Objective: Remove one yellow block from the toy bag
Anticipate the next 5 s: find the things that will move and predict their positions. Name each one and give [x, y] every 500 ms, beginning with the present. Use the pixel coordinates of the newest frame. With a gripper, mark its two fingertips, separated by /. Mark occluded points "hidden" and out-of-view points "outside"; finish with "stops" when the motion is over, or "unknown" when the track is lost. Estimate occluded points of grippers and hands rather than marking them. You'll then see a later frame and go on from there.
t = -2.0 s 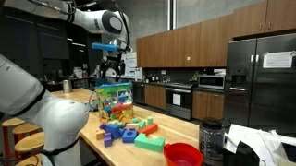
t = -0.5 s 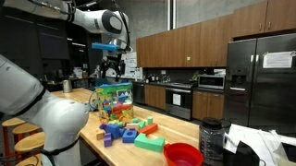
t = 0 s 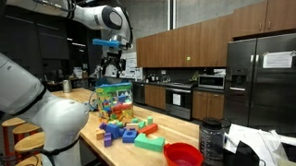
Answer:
gripper: [117, 79]/[104, 76] [118, 71]/[104, 68] [117, 73]/[104, 71] [120, 77]/[108, 75] [120, 77]/[108, 75] [123, 76]/[111, 75] [121, 78]/[111, 78] [118, 82]/[110, 82] [119, 83]/[111, 84] [118, 85]/[111, 85] [120, 84]/[115, 86]

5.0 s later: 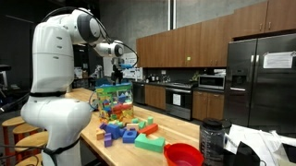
gripper: [120, 84]/[115, 86] [116, 86]/[112, 88] [113, 89]/[109, 91] [113, 90]/[109, 92] [115, 99]/[111, 101] [114, 100]/[109, 102] [110, 100]/[106, 100] [113, 100]/[108, 100] [114, 99]/[109, 100] [117, 100]/[113, 101] [116, 100]/[112, 102]

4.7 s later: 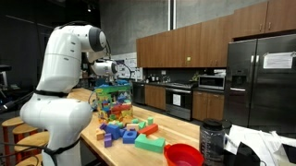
clear toy bag with green trim: [114, 103] [114, 103] [114, 103] [114, 103] [114, 103] [115, 103] [117, 103] [120, 103] stops
gripper: [117, 100]/[113, 102] [115, 101]/[111, 102] [114, 100]/[110, 102] [113, 103]/[109, 104] [111, 108]/[107, 109] [111, 108]/[108, 109] [113, 108]/[111, 108] [122, 102]/[121, 103] [126, 94]/[125, 94] [130, 89]/[129, 89] [134, 86]/[133, 86]

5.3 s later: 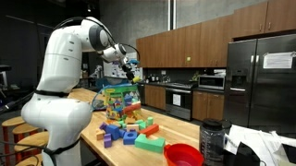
yellow cylinder block: [136, 80] [137, 74] [141, 71] [139, 78] [136, 86] [132, 97] [119, 111] [117, 115] [125, 110] [131, 125] [132, 150]
gripper: [135, 84]/[134, 84] [136, 77]/[135, 77] [141, 75]/[139, 76] [140, 83]/[136, 83] [138, 91]/[133, 93] [135, 101]/[130, 104] [122, 116]/[116, 118] [119, 121]/[113, 123] [130, 114]/[124, 117] [131, 111]/[124, 115] [134, 105]/[123, 111]

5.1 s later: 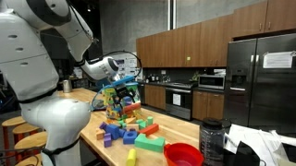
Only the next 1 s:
gripper: [134, 104]/[123, 109] [134, 100]/[123, 104] [131, 99]/[121, 102]

